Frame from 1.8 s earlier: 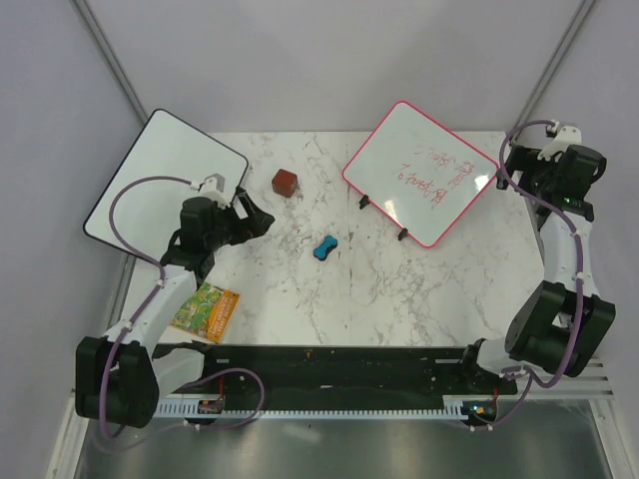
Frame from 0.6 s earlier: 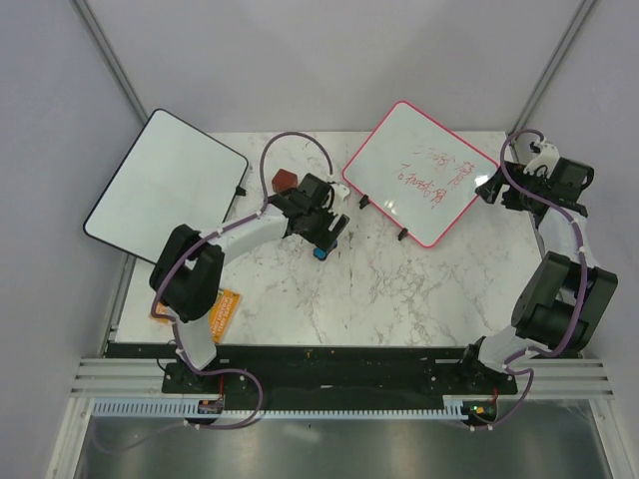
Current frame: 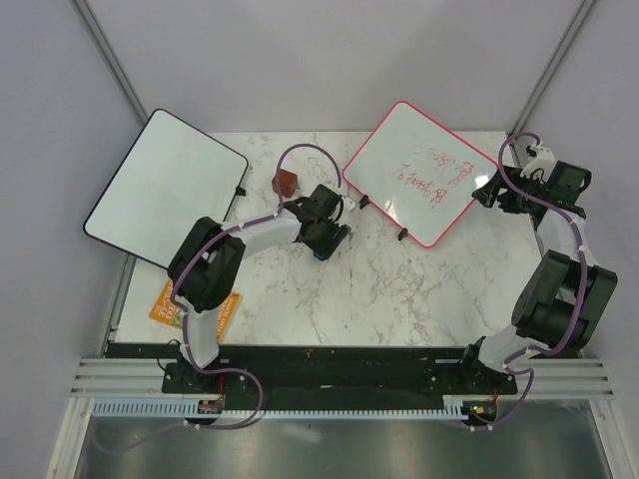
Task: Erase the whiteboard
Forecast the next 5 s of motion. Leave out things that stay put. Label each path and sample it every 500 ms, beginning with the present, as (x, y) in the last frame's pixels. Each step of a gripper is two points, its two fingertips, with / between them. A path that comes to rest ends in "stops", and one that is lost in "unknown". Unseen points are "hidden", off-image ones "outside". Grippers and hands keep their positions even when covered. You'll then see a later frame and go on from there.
blue bone-shaped eraser: (326, 247) (325, 247) (324, 244) (322, 239) (326, 229) (342, 213) (361, 201) (385, 187) (401, 179) (421, 188) (434, 197)
robot's left gripper: (314, 241)/(330, 254) (322, 241)/(331, 248) (327, 243)/(327, 243) (327, 233)/(327, 233) (326, 230)/(327, 230) (347, 206)/(348, 206) (362, 197)/(363, 197) (394, 186)/(394, 186) (398, 175)/(399, 175) (419, 187)/(419, 187) (441, 201)/(441, 201)
robot's right gripper: (475, 192)/(498, 196) (474, 193)/(496, 196) (472, 190)/(491, 193) (476, 182)/(492, 186) (483, 162)/(494, 166) (483, 159)/(484, 160) (480, 167)/(480, 167) (482, 174)/(482, 174) (484, 177)/(484, 177) (481, 172)/(481, 172) (477, 170)/(477, 170)

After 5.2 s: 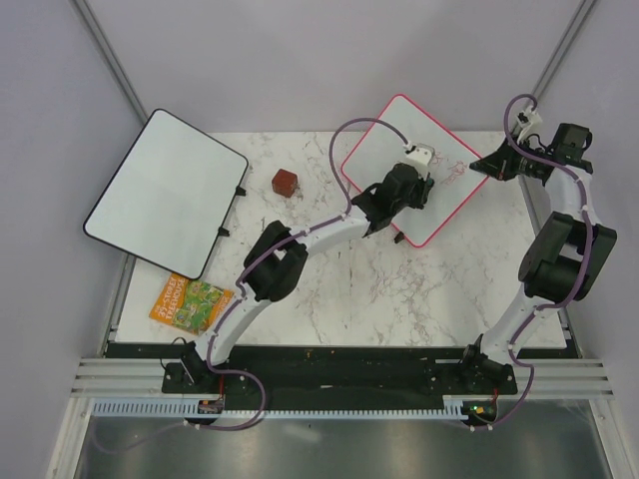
blue bone-shaped eraser: (424, 190) (386, 163) (425, 182) (428, 192) (405, 174) (405, 154) (432, 162) (462, 184) (448, 171) (409, 141) (407, 145)
robot's left gripper: (423, 186)/(423, 186) (388, 163)/(388, 163) (429, 185)/(429, 185) (436, 226)/(436, 227) (396, 180)/(396, 180) (405, 149)/(405, 149) (429, 162)/(430, 163) (468, 189)/(469, 190) (446, 169)/(447, 169) (402, 138)/(402, 138) (408, 147)/(408, 147)

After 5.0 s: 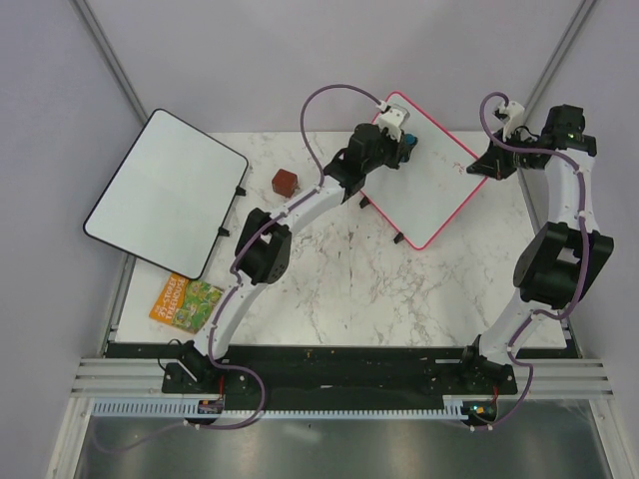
blue bone-shaped eraser: (407, 145) (460, 179) (457, 178) (414, 148) (416, 166) (452, 203) (389, 169) hidden hidden hidden (336, 249)
robot's left gripper: (410, 148)/(410, 148) (462, 182)/(462, 182) (455, 176)/(455, 176) (410, 148)/(410, 148) (414, 165)/(414, 165) (462, 208)/(463, 208) (390, 170)/(390, 170) (354, 175)/(355, 175) (346, 191)/(346, 191) (340, 192)/(341, 192) (333, 235)/(341, 236)

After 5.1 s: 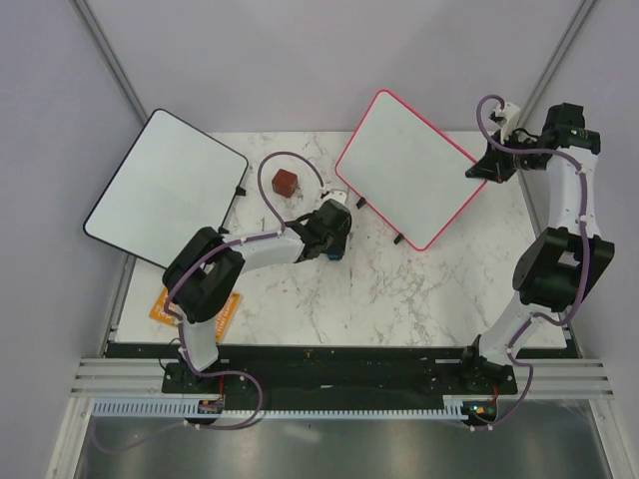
pink-framed whiteboard: (410, 170) (414, 170) (417, 171) (421, 174) stops
robot's left gripper: (326, 241)/(342, 244) (316, 244)/(346, 250) (316, 244)/(347, 250) (321, 239)/(351, 245) (323, 234)/(354, 241) (322, 235)/(352, 242) (320, 238)/(351, 245) (318, 243)/(348, 251) (313, 231)/(345, 239) (276, 214)/(308, 220) (240, 229)/(272, 228)
robot's right gripper: (470, 174)/(470, 174) (474, 181)/(474, 181) (475, 177)/(477, 176) (478, 180)/(482, 177) (474, 191)/(482, 186) (462, 199)/(473, 193) (463, 196)/(481, 194) (476, 181)/(496, 182) (519, 185)/(541, 191) (482, 209)/(507, 214) (440, 222)/(471, 221)

